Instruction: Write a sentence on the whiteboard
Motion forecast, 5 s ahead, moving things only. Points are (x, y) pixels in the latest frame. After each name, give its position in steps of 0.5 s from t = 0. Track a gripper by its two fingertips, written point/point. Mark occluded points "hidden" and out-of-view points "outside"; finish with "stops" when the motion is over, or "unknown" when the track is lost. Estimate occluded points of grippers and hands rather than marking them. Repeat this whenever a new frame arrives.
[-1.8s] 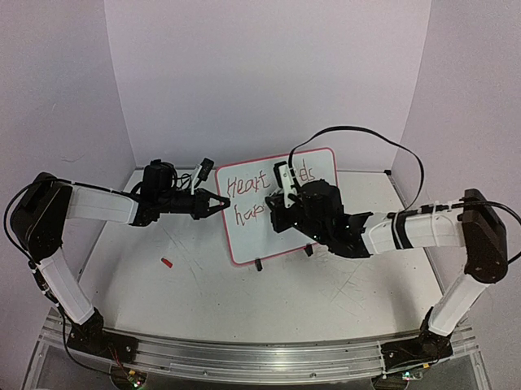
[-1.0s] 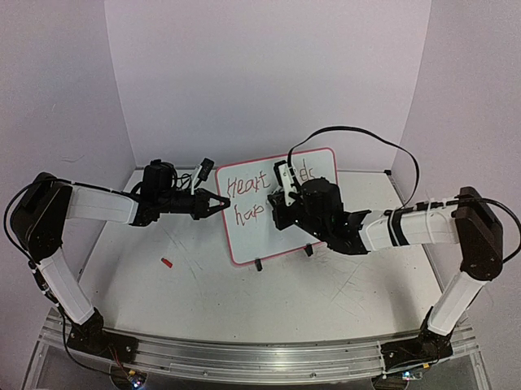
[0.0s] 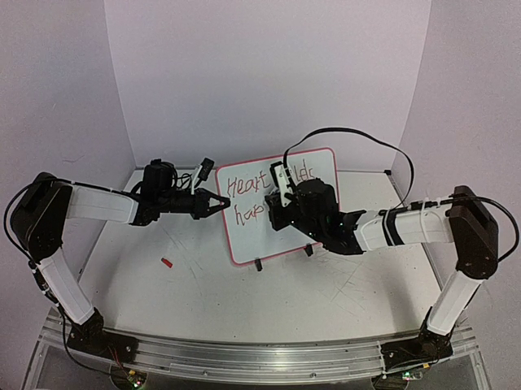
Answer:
white marker pen: (272, 194) (274, 207) (270, 214) (273, 204) (275, 193) (274, 193) (277, 194) (279, 194) (294, 182) (285, 192) (282, 196)
robot's right gripper: (268, 197)/(270, 196) (268, 212)/(271, 211) (265, 219)/(268, 218) (269, 206)/(272, 205) (270, 195)/(272, 194) (270, 196)/(273, 195) (274, 198)/(276, 197) (269, 201)/(272, 200) (289, 184)/(291, 183) (278, 196)/(280, 195) (276, 200)/(278, 199)

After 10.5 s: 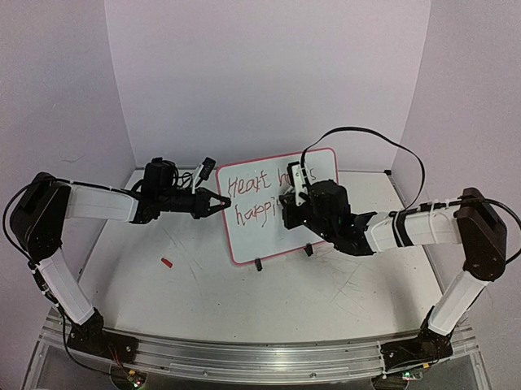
white marker pen: (287, 193) (288, 198) (288, 190) (291, 192) (292, 199) (299, 190) (299, 190) (299, 191) (298, 192) (295, 195) (299, 195)
robot's right gripper: (282, 197)/(285, 196) (283, 204)/(286, 203) (283, 193)/(286, 192) (287, 197)/(289, 196) (287, 203)/(290, 203) (293, 194)/(296, 193) (291, 198)/(294, 197) (296, 195)/(299, 194) (292, 194)/(294, 194) (289, 198)/(292, 198) (296, 200)/(299, 199)

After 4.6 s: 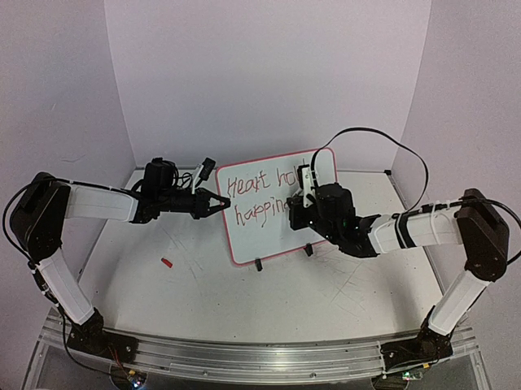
white marker pen: (295, 196) (301, 193) (307, 188) (308, 188) (306, 189) (303, 190) (305, 195) (307, 199) (309, 195) (317, 188) (314, 188)
robot's right gripper: (290, 200)/(292, 199) (298, 198)/(300, 198) (304, 190)/(306, 190) (304, 192)/(307, 192) (302, 191)/(305, 190) (297, 192)/(300, 192) (302, 198)/(304, 197) (301, 203)/(303, 203) (306, 194)/(309, 194) (311, 191)/(314, 191) (310, 191)/(312, 191)

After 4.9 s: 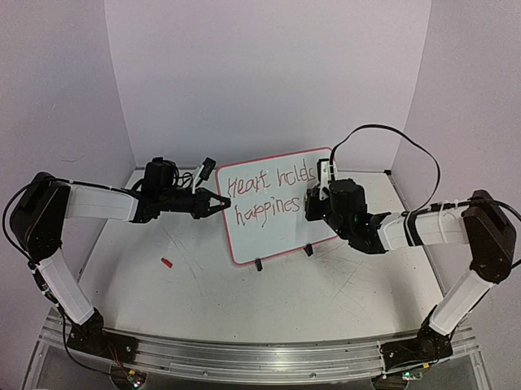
white marker pen: (314, 188) (313, 187) (311, 189) (314, 194) (314, 196) (310, 199) (327, 188) (322, 196) (341, 189) (357, 185) (364, 192)
robot's right gripper: (310, 191)/(312, 191) (307, 190)/(310, 190) (306, 191)/(308, 191) (309, 198)/(311, 197) (311, 200)/(314, 200) (305, 203)/(308, 202) (321, 192)/(323, 192) (317, 199)/(320, 199) (316, 199)/(319, 199) (353, 187)/(355, 187) (358, 192)/(360, 192)

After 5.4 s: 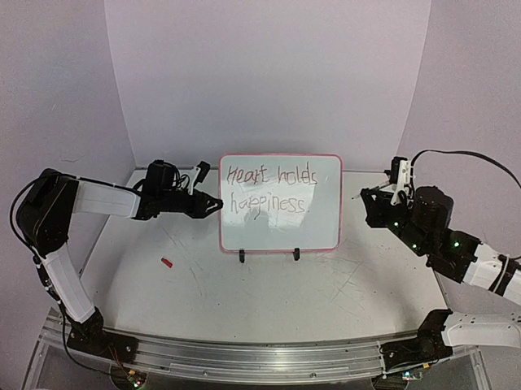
white marker pen: (371, 190) (364, 194) (359, 199) (360, 201) (360, 201) (352, 198) (305, 188) (274, 212) (268, 212) (262, 212) (260, 214)
red marker cap: (167, 262) (167, 262) (167, 262) (167, 262) (165, 262) (173, 252) (239, 236) (247, 241) stops
robot's left gripper: (214, 202)/(221, 205) (186, 197)/(201, 197) (151, 263)/(165, 254) (160, 270)/(172, 263) (162, 264)/(165, 263) (171, 244)/(174, 243) (234, 239)/(236, 241) (243, 240)/(245, 243) stops
robot's right gripper: (363, 191)/(366, 192) (358, 195)/(360, 195) (351, 200)/(353, 200) (353, 202)/(355, 202) (353, 203)/(355, 203) (343, 196)/(345, 196) (297, 197)/(299, 196) (265, 219)/(267, 218) (258, 215)/(260, 214) (256, 220)/(258, 219) (254, 222)/(256, 221)

